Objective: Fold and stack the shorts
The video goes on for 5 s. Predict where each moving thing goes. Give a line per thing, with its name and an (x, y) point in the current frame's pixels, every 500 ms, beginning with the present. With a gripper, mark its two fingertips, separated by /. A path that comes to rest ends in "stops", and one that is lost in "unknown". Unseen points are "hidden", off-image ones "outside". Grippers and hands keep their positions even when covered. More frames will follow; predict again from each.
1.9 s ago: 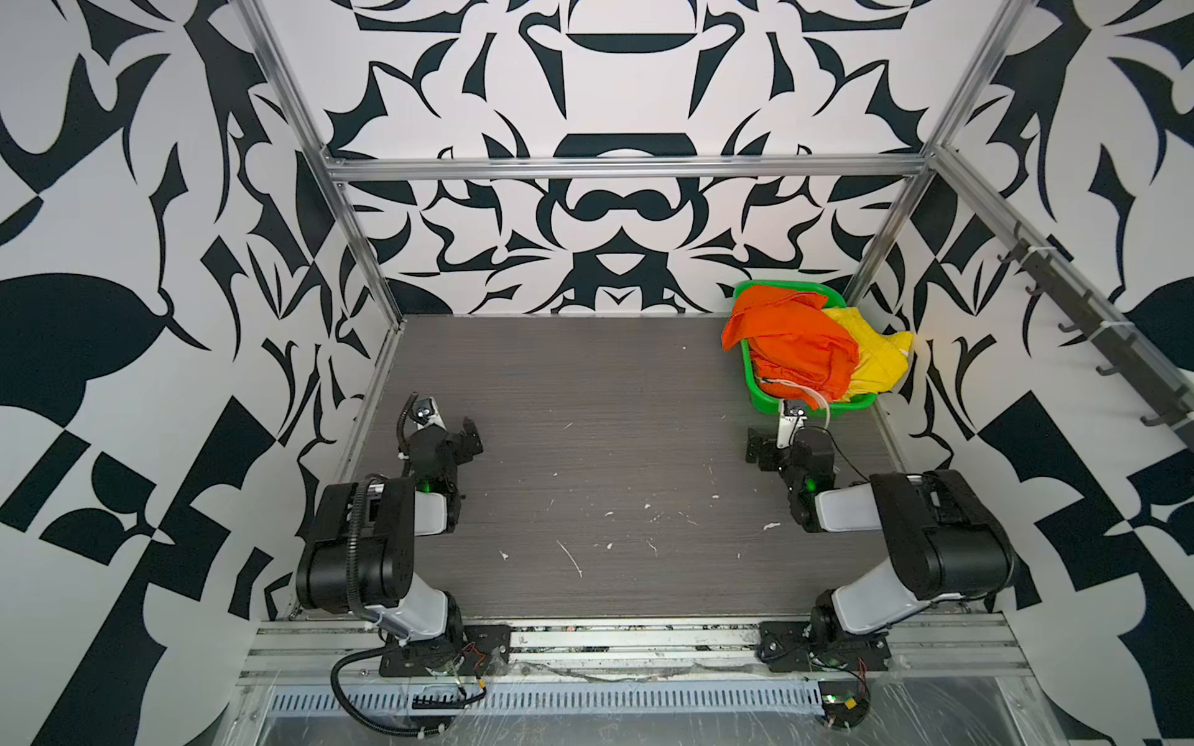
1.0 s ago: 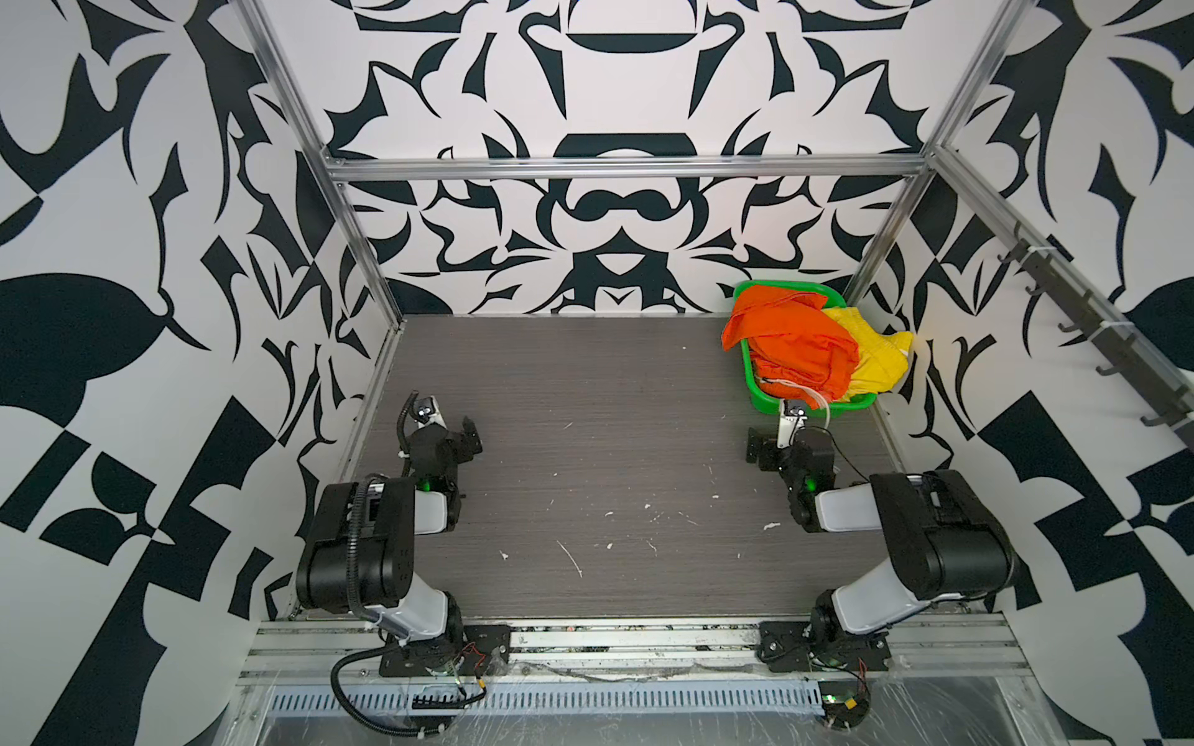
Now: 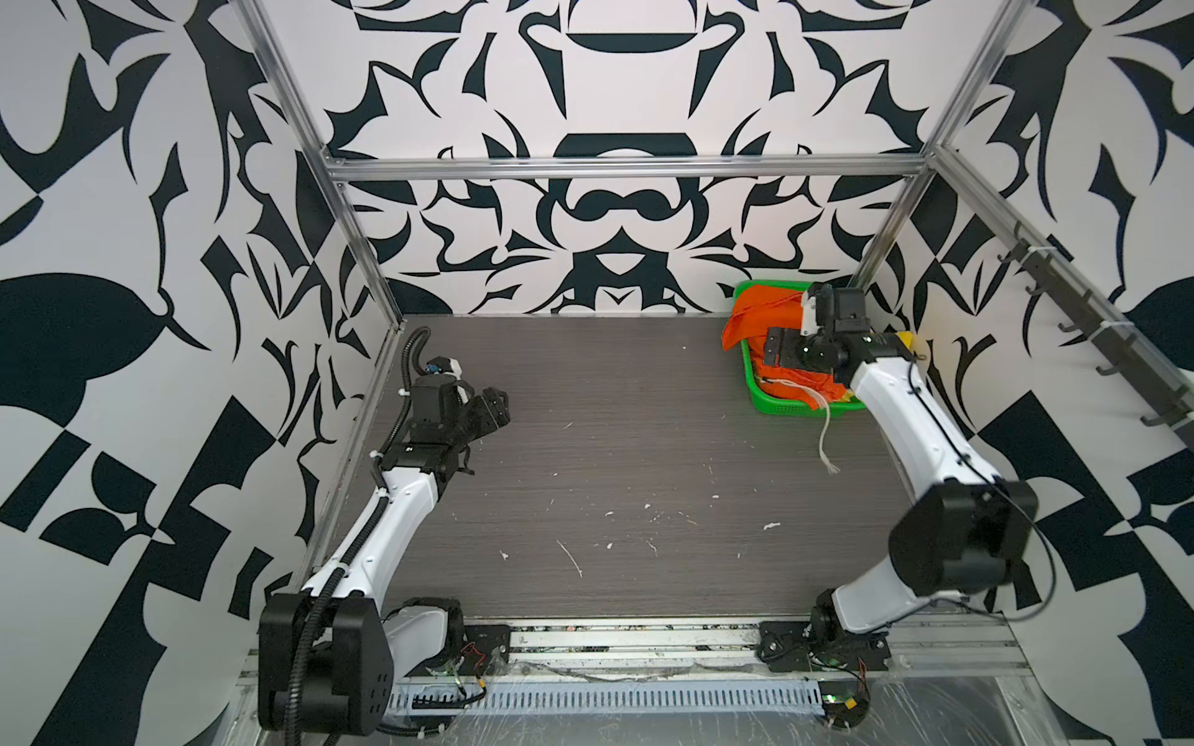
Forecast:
orange shorts: (791, 341) (789, 343) (797, 345) (798, 352) (798, 352) (797, 353) (779, 352) (761, 357) (756, 362) (757, 361) (738, 361)
robot's left gripper: (474, 411)/(506, 397) (482, 407)/(513, 393) (484, 401)/(516, 388) (472, 378)/(506, 366) (471, 384)/(505, 372) (471, 385)/(505, 373) (460, 389)/(498, 379) (461, 385)/(499, 376) (592, 388)/(626, 397) (686, 387)/(713, 405) (704, 389)/(704, 389)
robot's right gripper: (767, 347)/(816, 353) (763, 347)/(794, 351) (795, 309)/(795, 309) (775, 227)/(776, 227) (770, 303)/(814, 296) (777, 350)/(810, 347) (795, 269)/(795, 269) (780, 261)/(780, 261) (784, 353)/(786, 353) (780, 377)/(807, 390) (782, 374)/(807, 387)

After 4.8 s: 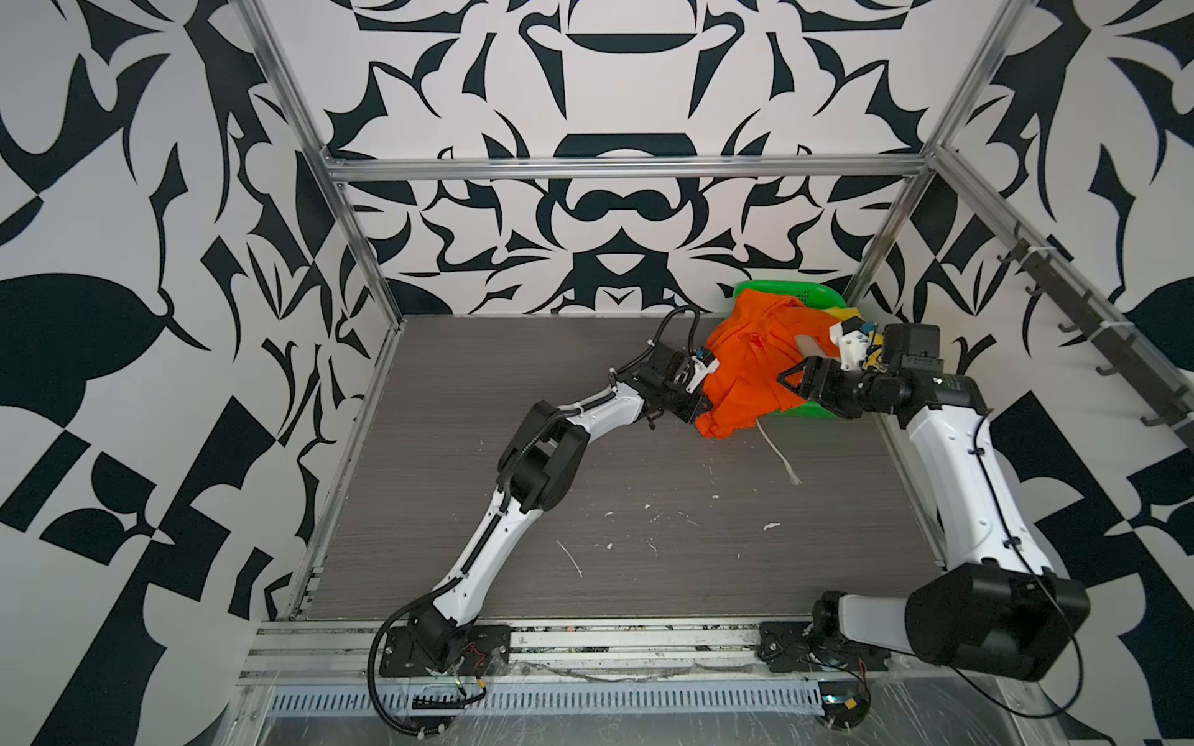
orange shorts: (759, 360) (706, 363) (642, 403) (580, 449) (580, 449) (580, 449) (580, 449) (578, 449) (566, 444) (525, 421) (526, 386)
green plastic basket: (802, 349) (784, 358) (777, 362) (774, 364) (774, 364) (785, 358) (798, 350) stops
yellow shorts: (862, 351) (829, 348) (822, 348) (821, 349) (821, 349) (832, 349) (846, 349) stops
beige shorts: (817, 369) (781, 385) (776, 389) (778, 390) (778, 390) (782, 381) (788, 370) stops
robot's left gripper: (709, 404)/(712, 405) (679, 303)/(679, 304) (580, 359)/(580, 359) (531, 384)/(573, 390) (502, 409)/(548, 408) (495, 427)/(542, 423) (477, 472)/(518, 453) (469, 495)/(503, 467) (487, 485)/(495, 478) (436, 383)/(439, 381) (438, 323)/(442, 323)
robot's right gripper: (779, 377)/(805, 390) (763, 362)/(788, 372) (691, 377)/(717, 378) (673, 421)/(707, 416) (677, 408)/(707, 406) (693, 346)/(721, 349) (651, 353)/(682, 351) (550, 507)/(582, 473) (574, 486)/(585, 474) (575, 416)/(575, 416) (612, 377)/(613, 377)

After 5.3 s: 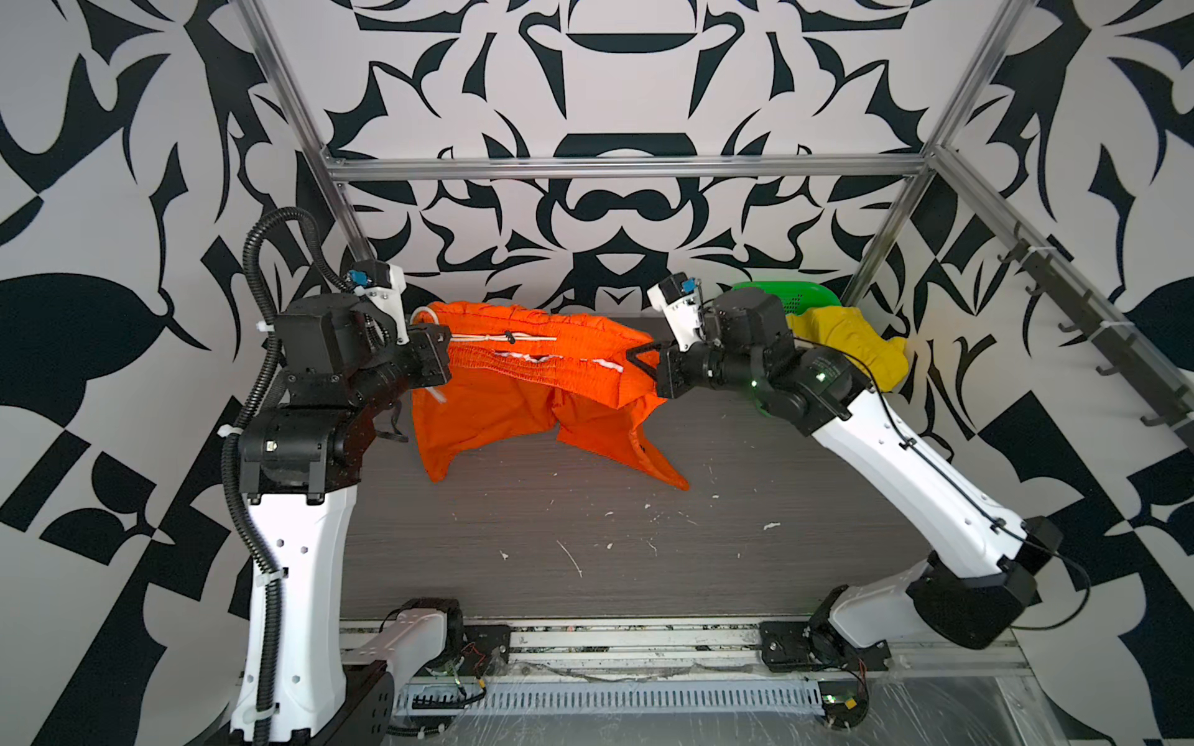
orange shorts: (539, 380) (532, 347) (556, 379) (584, 448) (588, 458) (590, 457) (590, 457) (590, 457) (591, 460) (594, 468) (595, 473)
robot's left gripper: (443, 331)/(447, 331) (447, 286)/(451, 285) (460, 380)/(464, 379) (451, 484)/(478, 464) (498, 464)/(520, 445) (525, 487)/(546, 470) (602, 451)/(625, 460) (631, 497)/(640, 525) (627, 495)/(630, 510) (637, 509)/(638, 515) (640, 508)/(650, 535)
robot's right gripper: (633, 357)/(633, 356) (624, 269)/(624, 269) (629, 362)/(629, 361) (663, 460)/(688, 450) (644, 473)/(672, 469) (645, 468)/(673, 465) (667, 408)/(695, 411) (659, 417)/(686, 420) (657, 410)/(684, 413) (648, 393)/(673, 396) (653, 382)/(680, 386)

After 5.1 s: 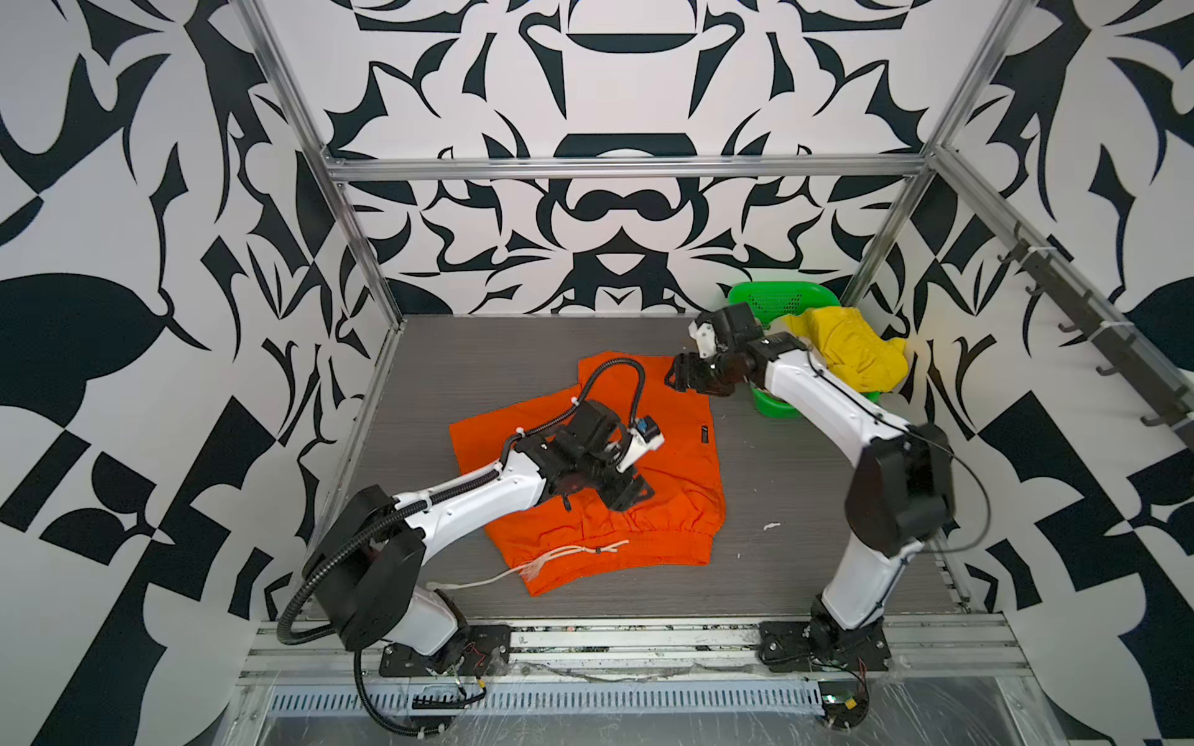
orange shorts: (595, 474) (595, 474) (595, 473) (594, 467) (588, 462) (582, 457) (578, 453) (560, 436) (561, 434) (567, 423) (572, 411)
robot's left gripper: (636, 474)/(652, 495) (667, 403)/(686, 408) (665, 408)/(683, 407) (619, 381)/(636, 376) (561, 374)/(586, 366) (478, 453)/(508, 441) (463, 453)/(497, 436) (459, 473)/(482, 446) (493, 491)/(519, 473) stops
robot's right gripper: (664, 381)/(691, 385) (657, 492)/(685, 493) (665, 532)/(694, 537) (675, 497)/(703, 504) (661, 445)/(692, 446) (678, 527)/(711, 539) (677, 476)/(706, 489) (653, 401)/(681, 410) (603, 508)/(631, 515) (609, 492)/(615, 494) (674, 432)/(675, 432)

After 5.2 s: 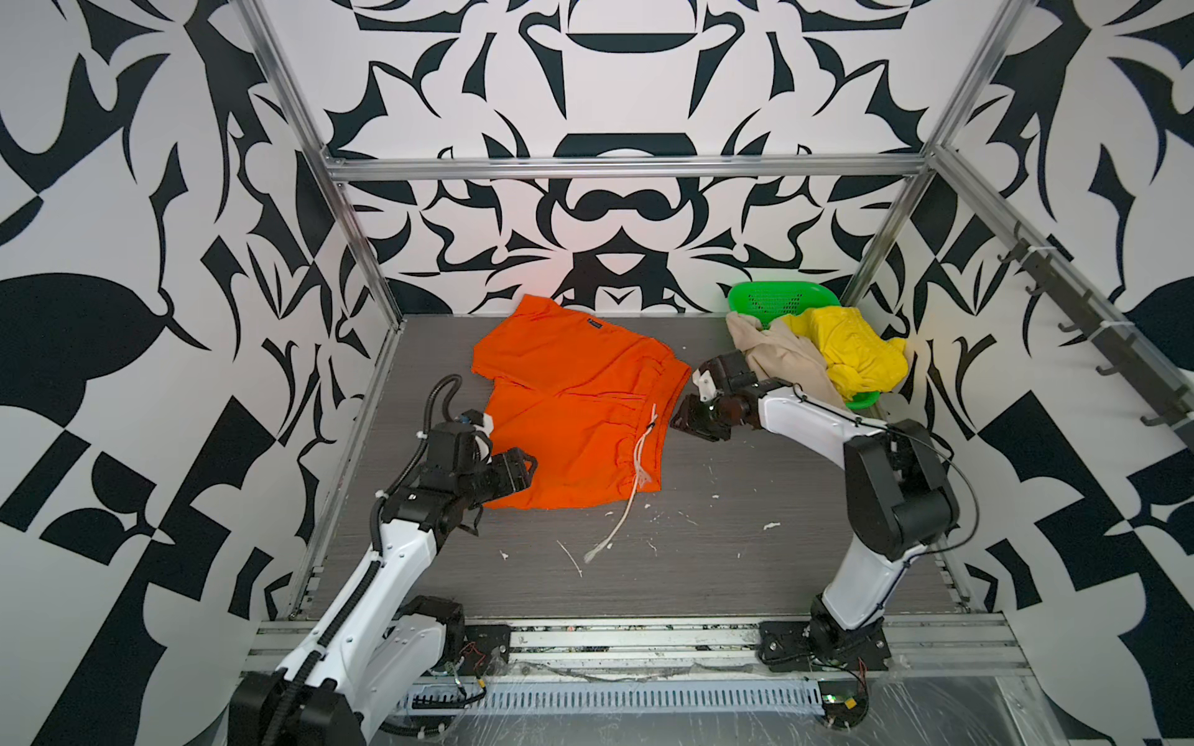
orange shorts: (575, 407) (575, 407) (575, 407) (577, 408) (582, 410) (584, 399) (588, 385) (599, 373) (617, 357) (631, 346) (642, 339)
robot's left gripper: (506, 474)/(535, 463) (624, 456)/(641, 484) (643, 471)/(650, 499) (657, 471)/(659, 478) (667, 467)/(670, 475) (635, 439)/(655, 468) (563, 450)/(598, 466) (572, 462)/(608, 472) (579, 457)/(614, 463) (593, 454)/(627, 460) (603, 429)/(635, 431)
robot's right gripper: (671, 425)/(685, 430) (695, 453)/(711, 462) (701, 468)/(717, 481) (686, 457)/(699, 479) (656, 454)/(666, 476) (650, 412)/(651, 415) (640, 331)/(641, 333) (631, 301)/(632, 303) (633, 247)/(634, 249) (623, 245)/(624, 246) (626, 228)/(627, 229)

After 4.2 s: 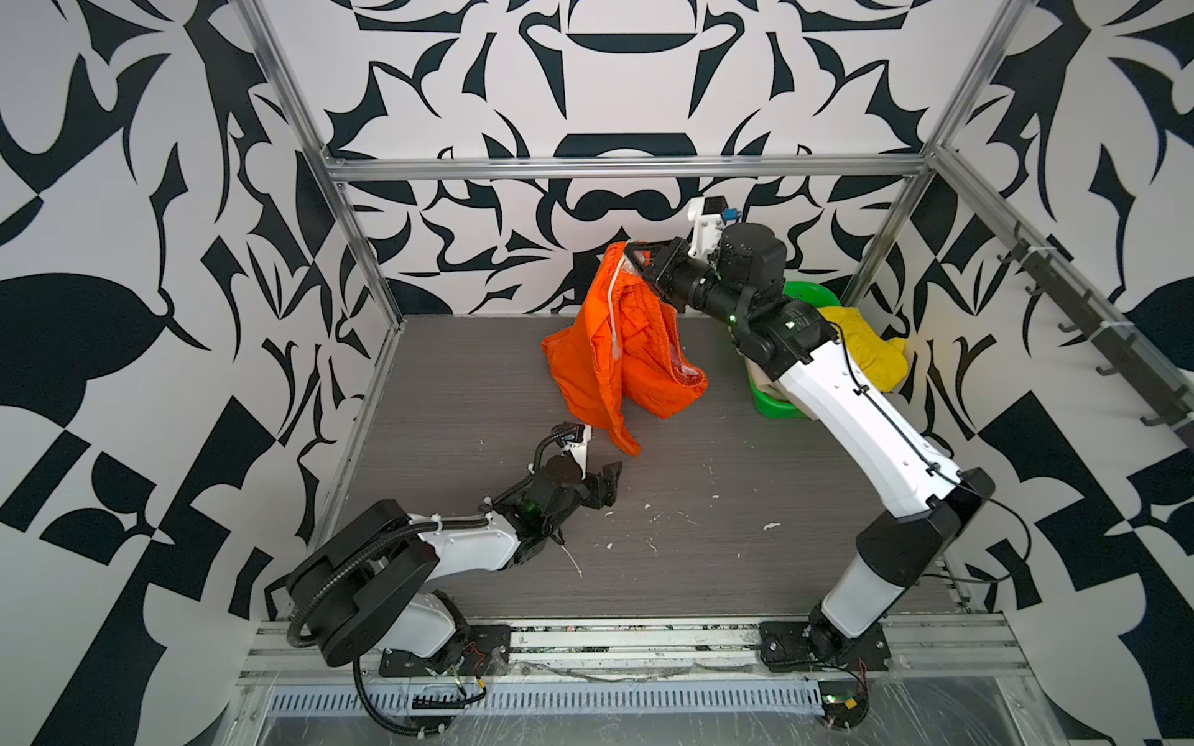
orange shorts: (625, 351) (636, 343) (646, 336) (657, 328) (657, 347) (634, 399) (613, 400) (593, 380) (595, 425) (596, 449) (597, 438)
robot's left gripper: (585, 458)/(620, 465) (598, 447)/(632, 452) (601, 424)/(622, 424) (585, 418)/(586, 418) (480, 394)/(481, 394) (437, 375)/(438, 375) (436, 296)/(437, 297) (428, 342)/(429, 342) (466, 485)/(467, 486) (459, 494)/(460, 495) (489, 398)/(489, 398)
robot's right gripper: (625, 250)/(626, 251) (625, 236)/(626, 237) (625, 229)/(626, 230) (681, 213)/(682, 214) (727, 242)/(728, 243) (735, 285)/(736, 286) (654, 231)/(654, 232) (679, 295)/(680, 296) (680, 477)/(681, 478) (701, 532)/(702, 533) (705, 498)/(706, 500)

